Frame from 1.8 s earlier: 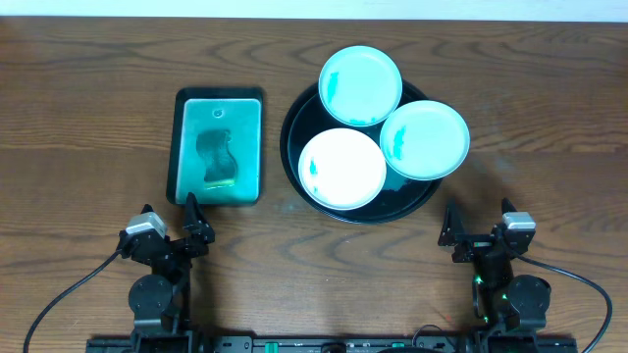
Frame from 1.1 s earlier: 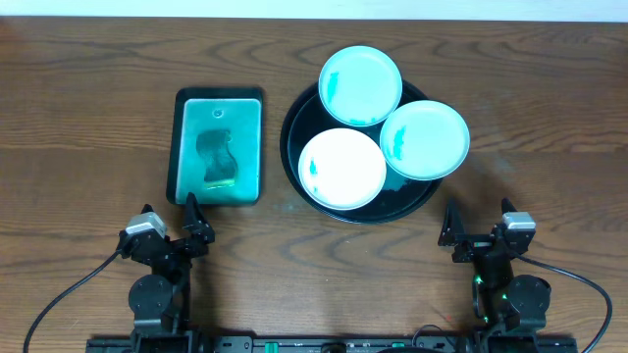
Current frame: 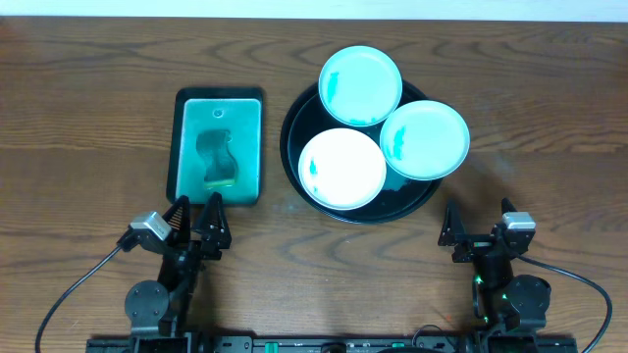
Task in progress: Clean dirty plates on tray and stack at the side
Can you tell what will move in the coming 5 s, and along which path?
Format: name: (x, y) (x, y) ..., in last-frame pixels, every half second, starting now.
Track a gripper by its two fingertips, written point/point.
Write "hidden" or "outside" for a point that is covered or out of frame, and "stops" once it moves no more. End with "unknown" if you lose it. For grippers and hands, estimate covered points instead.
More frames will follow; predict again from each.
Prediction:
green and yellow sponge: (217, 158) (217, 158) (217, 158) (217, 158) (217, 158) (215, 158) (214, 158) (205, 139) (206, 145) (205, 151) (199, 143)
left gripper: (184, 196)/(217, 192) (163, 175)/(204, 166) (171, 153)/(212, 147) (189, 148)/(228, 143) (194, 154)/(233, 147) (199, 156)/(231, 150) (203, 157)/(229, 152) (196, 140)/(221, 136) (197, 147)/(223, 142) (197, 153)/(222, 148) (191, 145)/(215, 140)

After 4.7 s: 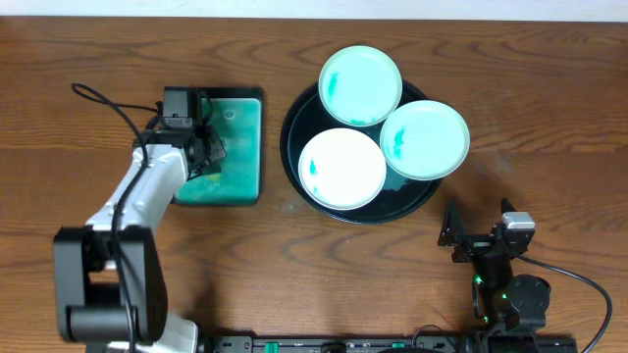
green and yellow sponge: (204, 153) (195, 136) (202, 143) (253, 133) (325, 154) (328, 163) stops
left gripper: (196, 154)/(221, 150) (187, 138)/(212, 133) (193, 145)/(218, 141) (241, 131)/(264, 136) (314, 151)/(337, 158) (317, 161)/(339, 167) (319, 161)/(341, 167) (317, 159)/(338, 165) (318, 158)/(339, 164) stops
right gripper: (451, 202)/(506, 198) (443, 202)/(494, 195) (443, 200)/(490, 189) (433, 206)/(430, 174) (412, 175)/(408, 161) (389, 181)/(385, 170) (372, 178)/(370, 169) (380, 173)/(376, 163) stops

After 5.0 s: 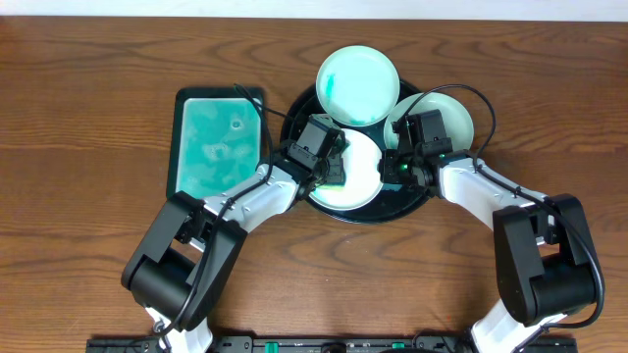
green and yellow sponge: (331, 163) (333, 165) (331, 164) (321, 161) (330, 156) (324, 153) (320, 147) (328, 147) (332, 154) (336, 161) (325, 162)
left gripper: (321, 162)/(342, 168) (323, 163)/(344, 169) (320, 163)/(342, 168) (311, 159)/(333, 165) (318, 154)/(340, 160) (313, 151)/(334, 157) (308, 145)/(329, 152) (315, 145)/(335, 151) (319, 151)/(340, 157) (322, 157)/(344, 163) (314, 161)/(335, 167)

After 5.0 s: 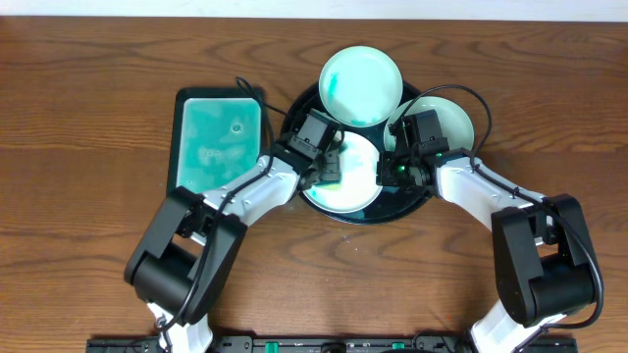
green and yellow sponge: (328, 163) (279, 157) (230, 152) (204, 153) (202, 155) (207, 153) (234, 151) (290, 135) (324, 156) (314, 154) (324, 141)
white plate: (341, 172) (352, 163) (363, 155) (373, 136) (356, 118) (374, 142) (348, 158) (339, 160) stops
left gripper: (317, 162)/(339, 168) (269, 156)/(292, 161) (222, 150)/(246, 154) (196, 152)/(219, 155) (193, 153)/(217, 156) (197, 152)/(221, 154) (219, 149)/(243, 151) (275, 134)/(298, 139) (311, 153)/(332, 159) (303, 154)/(324, 161) (313, 141)/(335, 148)
right gripper: (379, 174)/(377, 166) (385, 170)/(383, 162) (391, 166)/(389, 158) (384, 153)/(383, 144) (361, 130)/(364, 121) (383, 154)/(381, 145) (377, 162)/(375, 154) (373, 162)/(371, 154) stops

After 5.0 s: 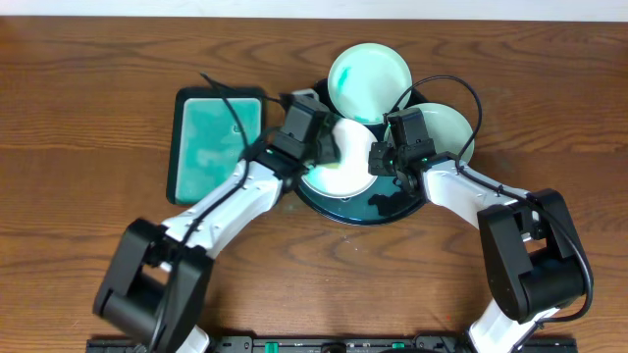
green and yellow sponge: (325, 140) (315, 139) (304, 137) (259, 144) (213, 151) (204, 152) stops
white plate: (339, 158) (338, 157) (338, 157) (348, 135) (359, 114) (365, 116) (378, 113) (444, 103) (510, 99) (516, 129) (516, 136)
left gripper: (314, 140)/(336, 147) (304, 138)/(326, 145) (294, 136)/(316, 143) (250, 143)/(272, 148) (205, 150)/(229, 153) (196, 151)/(220, 154) stops
right gripper: (371, 162)/(369, 154) (370, 162)/(368, 154) (370, 163)/(368, 155) (365, 136)/(368, 125) (360, 109)/(369, 94) (358, 109)/(364, 95) (383, 118)/(383, 108) (461, 126)/(459, 117) (535, 136)/(532, 128) (536, 157)/(533, 149) (545, 136)/(542, 121)

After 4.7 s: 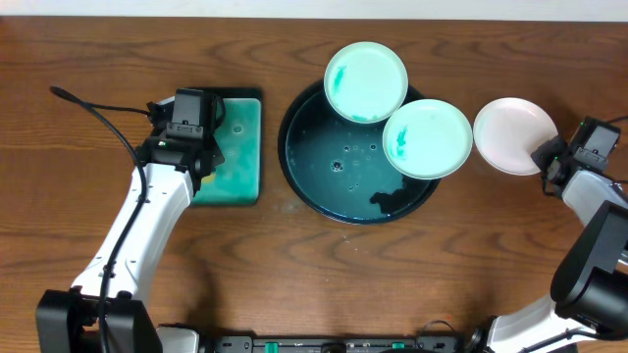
green and yellow sponge: (204, 152) (204, 152) (204, 152) (204, 152) (204, 152) (222, 149) (249, 143) (283, 137) (318, 136) (328, 135) (310, 134)
mint green plate: (366, 82) (366, 82) (366, 82) (362, 86) (357, 89) (341, 125) (335, 141) stops
left gripper: (196, 151)/(220, 154) (196, 151)/(220, 154) (196, 151)/(220, 154) (196, 151)/(220, 154) (196, 151)/(220, 154) (211, 148)/(235, 150) (235, 141)/(257, 144) (269, 135)/(290, 140) (304, 133)/(324, 140) (315, 132)/(335, 140) (298, 131)/(318, 138)
right gripper: (536, 160)/(533, 152) (551, 120)/(548, 100) (421, 76)/(420, 47) (404, 82)/(403, 63) (388, 88)/(386, 79) (375, 111)/(372, 102) (368, 126)/(365, 119) stops

